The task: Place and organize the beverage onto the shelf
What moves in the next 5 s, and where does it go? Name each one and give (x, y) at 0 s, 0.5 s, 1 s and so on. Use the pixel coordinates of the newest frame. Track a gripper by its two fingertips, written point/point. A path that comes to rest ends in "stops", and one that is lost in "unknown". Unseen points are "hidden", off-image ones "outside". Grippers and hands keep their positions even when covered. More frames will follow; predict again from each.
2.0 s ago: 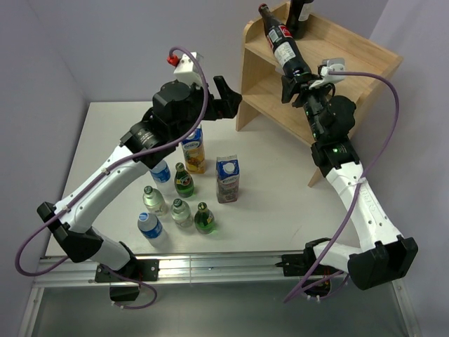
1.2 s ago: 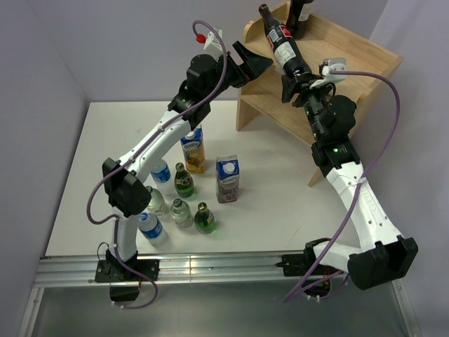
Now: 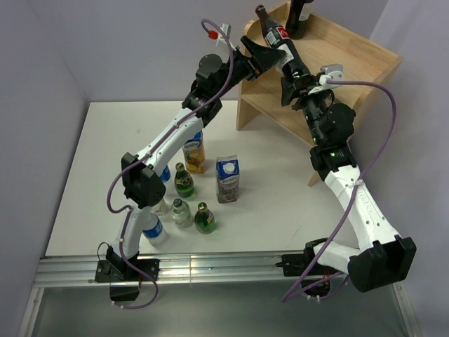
glass cola bottle with red cap: (283, 51) (280, 53) (275, 60) (267, 74) (257, 80) (255, 79) (255, 81) (248, 76) (246, 80) (251, 103) (254, 121)
robot's left gripper: (274, 62)/(285, 53) (277, 62)/(287, 53) (276, 63)/(285, 54) (273, 75)/(280, 70) (261, 79)/(270, 79) (263, 76)/(271, 79) (260, 76)/(270, 79) (249, 70)/(260, 72) (252, 72)/(263, 79) (259, 104)/(264, 118) (265, 121)/(267, 139)
robot's right gripper: (284, 78)/(306, 74) (282, 82)/(303, 76) (273, 99)/(293, 92) (267, 112)/(285, 105) (258, 121)/(276, 111) (262, 122)/(280, 111) (261, 124)/(278, 113) (264, 125)/(286, 114) (277, 124)/(301, 115) (273, 119)/(289, 99) (239, 106)/(256, 91)

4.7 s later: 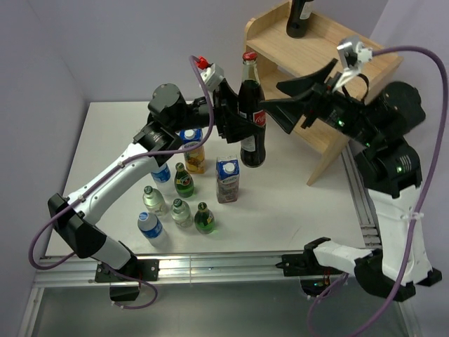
glass cola bottle with red cap: (252, 113) (255, 128) (255, 136) (254, 129) (273, 110) (298, 76) (322, 47) (336, 39) (334, 39) (322, 34) (305, 28)
robot's left gripper: (261, 112)/(264, 128) (268, 130)/(269, 149) (265, 136)/(265, 155) (258, 130)/(260, 150) (236, 86)/(246, 122) (190, 80)/(215, 99) (143, 119)/(173, 120) (150, 136)/(180, 138) (143, 144)/(173, 146) (137, 156)/(167, 158) (119, 155)/(148, 150)
robot's right gripper: (261, 102)/(276, 84) (241, 118)/(258, 104) (235, 130)/(250, 115) (231, 125)/(243, 109) (253, 98)/(270, 82) (280, 63)/(306, 55) (318, 14)/(348, 14) (343, 5)/(372, 8) outside/(362, 2) outside outside

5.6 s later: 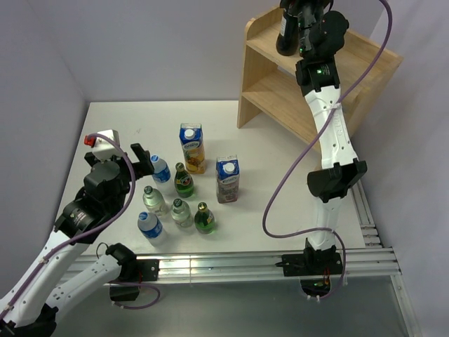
robot's left gripper: (119, 157)/(148, 151) (121, 157)/(150, 152) (123, 157)/(151, 152) (124, 156)/(152, 153) (125, 156)/(153, 153) (129, 156)/(157, 153) stops

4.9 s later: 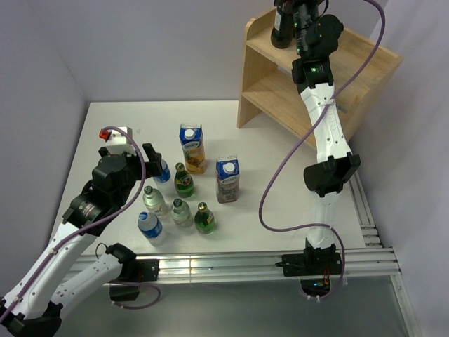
robot's left gripper: (132, 156)/(159, 154) (132, 156)/(159, 154) (132, 156)/(159, 154) (131, 156)/(159, 154) (131, 156)/(159, 154) (131, 156)/(159, 154) (131, 156)/(158, 154) (127, 156)/(155, 153) (122, 156)/(150, 151) (125, 158)/(153, 153) (137, 145)/(165, 141)
robot's right gripper: outside outside outside (260, 24)/(279, 22) (259, 27)/(281, 25) (259, 30)/(283, 27) (259, 36)/(286, 33) (265, 48)/(292, 45) (271, 72)/(299, 69) (261, 124)/(284, 122) (260, 145)/(280, 143)

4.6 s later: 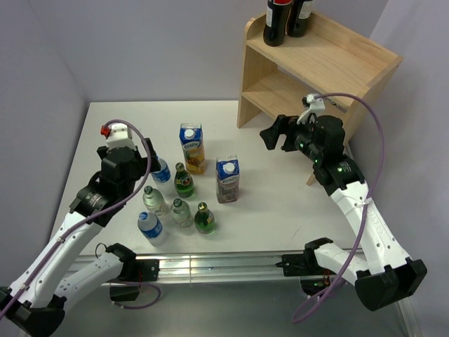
blue and yellow juice carton: (193, 148) (193, 148) (193, 148) (193, 148) (193, 148) (195, 143) (192, 130) (186, 123) (183, 160) (185, 188) (183, 197)
robot's left gripper: (126, 158)/(154, 152) (141, 144)/(168, 140) (166, 134)/(193, 132) (180, 132)/(205, 132) (183, 135)/(202, 136) (185, 133)/(204, 135) (186, 105)/(207, 109) (167, 97)/(188, 106) (166, 145)/(177, 168) (179, 162)/(180, 191) (186, 165)/(182, 195)
robot's right gripper: (261, 132)/(283, 130) (260, 145)/(281, 144) (262, 151)/(283, 151) (262, 154)/(283, 153) (260, 155)/(280, 154) (258, 152)/(279, 149) (252, 145)/(271, 141) (238, 139)/(250, 123) (213, 180)/(220, 151) (197, 216)/(198, 188) (189, 229)/(187, 199)

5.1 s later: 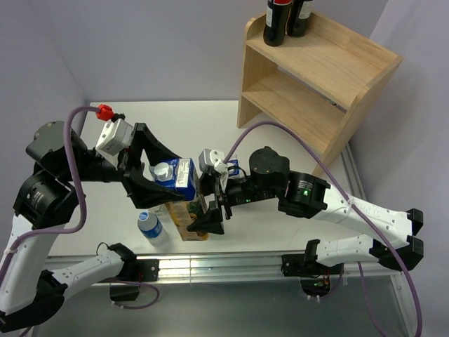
blue and yellow juice carton: (182, 198) (180, 196) (180, 193) (182, 196) (189, 204) (229, 135) (299, 44) (335, 32) (339, 30) (333, 23) (331, 22)
robot's left gripper: (188, 164)/(184, 193) (190, 161)/(187, 189) (189, 156)/(188, 184) (189, 141)/(191, 178) (146, 87)/(169, 108) (113, 120)/(145, 113) (109, 146)/(139, 139) (117, 146)/(146, 141) stops
robot's right gripper: (186, 228)/(185, 199) (181, 226)/(181, 197) (176, 221)/(177, 195) (177, 223)/(177, 198) (186, 227)/(190, 203) (214, 149)/(235, 134) (287, 52)/(317, 52) (327, 35)/(355, 40) (330, 29)/(355, 37) (328, 15)/(350, 25) (329, 13)/(351, 23)

